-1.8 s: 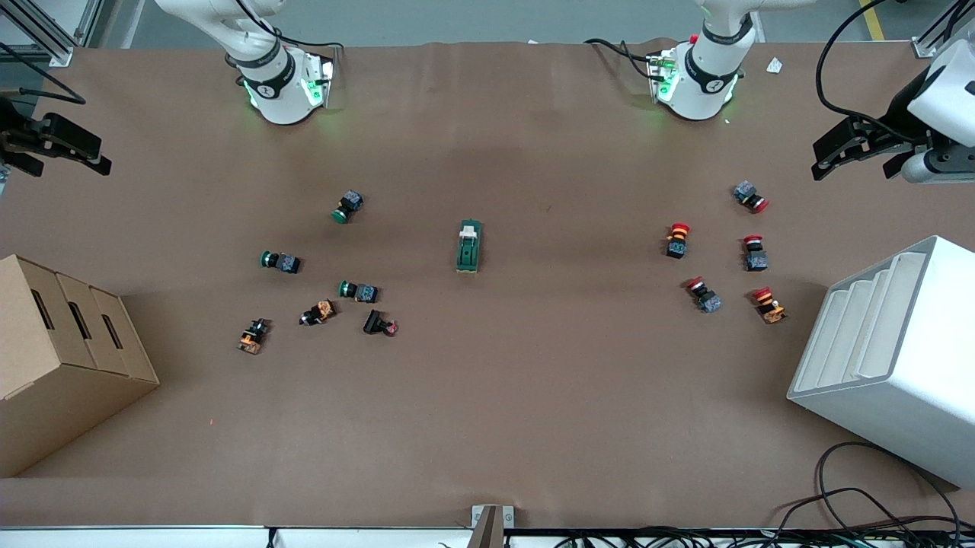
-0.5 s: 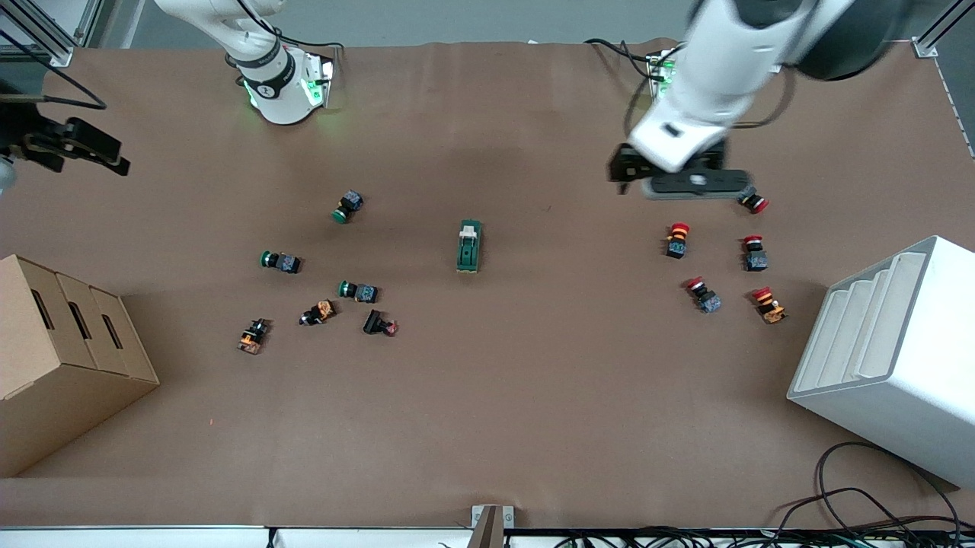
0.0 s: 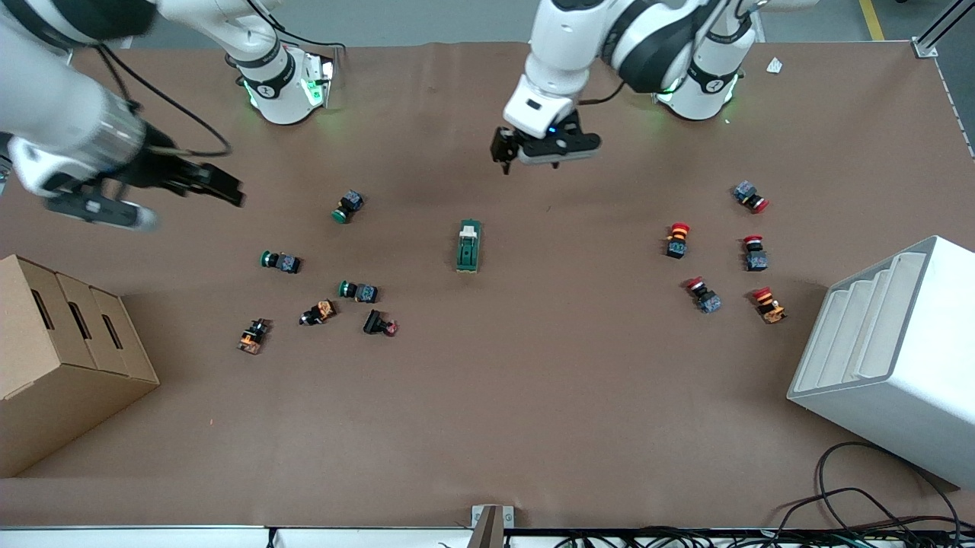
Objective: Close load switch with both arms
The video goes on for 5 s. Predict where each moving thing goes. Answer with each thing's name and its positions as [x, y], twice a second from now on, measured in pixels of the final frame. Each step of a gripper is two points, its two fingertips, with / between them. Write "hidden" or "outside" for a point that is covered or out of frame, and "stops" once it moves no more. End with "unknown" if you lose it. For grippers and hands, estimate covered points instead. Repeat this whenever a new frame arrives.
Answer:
robot's left gripper: [508, 172]/[553, 166] [482, 172]/[523, 169] [465, 176]/[502, 179] [461, 186]/[498, 191] [460, 203]/[495, 207] [455, 212]/[490, 215] [453, 218]/[489, 222] stops
robot's right gripper: [186, 191]/[238, 200] [308, 218]/[353, 233] [393, 237]/[431, 257] [449, 234]/[483, 252] [455, 225]/[487, 244] [466, 217]/[496, 237] [467, 222]/[496, 241] [472, 224]/[500, 245] [468, 238]/[496, 260] [469, 243]/[497, 264] [472, 253]/[499, 276]

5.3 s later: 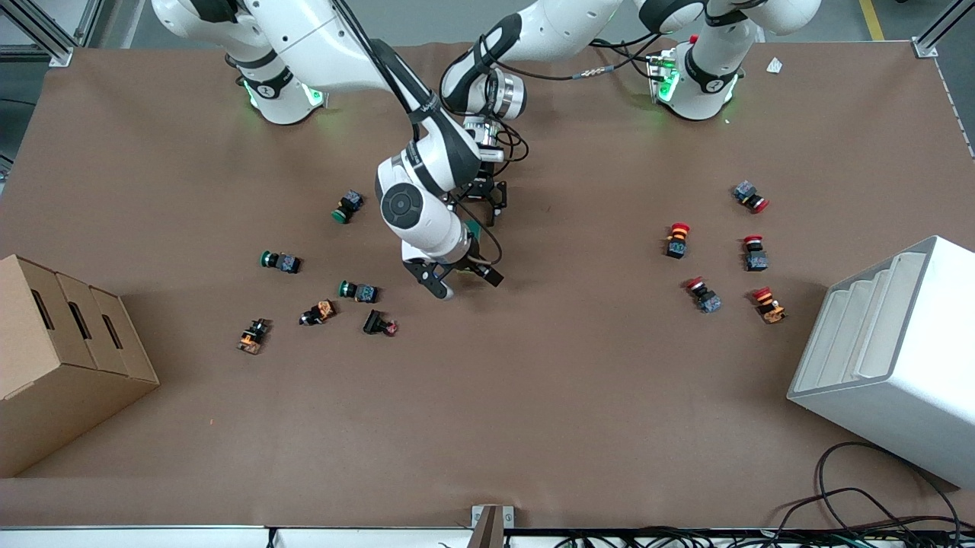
robot's left gripper: [455, 223]/[491, 226] [455, 223]/[491, 226] [456, 225]/[492, 228] [456, 225]/[492, 228] [455, 226]/[491, 229] [454, 227]/[490, 230] [443, 224]/[481, 220] [436, 219]/[479, 208] [503, 253]/[554, 236] [610, 278]/[671, 268] [706, 250]/[771, 241]
robot's right gripper: [470, 256]/[497, 279] [467, 257]/[493, 282] [467, 258]/[493, 284] [465, 258]/[491, 285] [434, 280]/[461, 308] [372, 297]/[408, 319] [235, 305]/[283, 313] [87, 280]/[145, 278] [59, 264]/[121, 264] [78, 254]/[136, 258] [49, 230]/[110, 233]

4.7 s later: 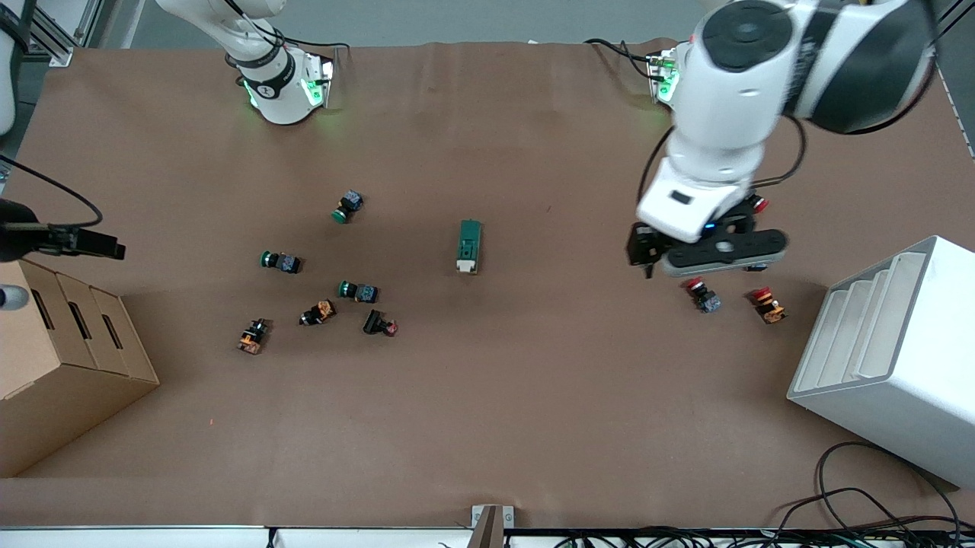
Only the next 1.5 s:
robot's left gripper: [651, 272]/[713, 263] [748, 234]/[815, 228] [806, 184]/[872, 182] [803, 179]/[868, 178]
robot's right gripper: [63, 249]/[121, 252] [51, 213]/[112, 215] [45, 188]/[106, 191] [38, 173]/[101, 175]

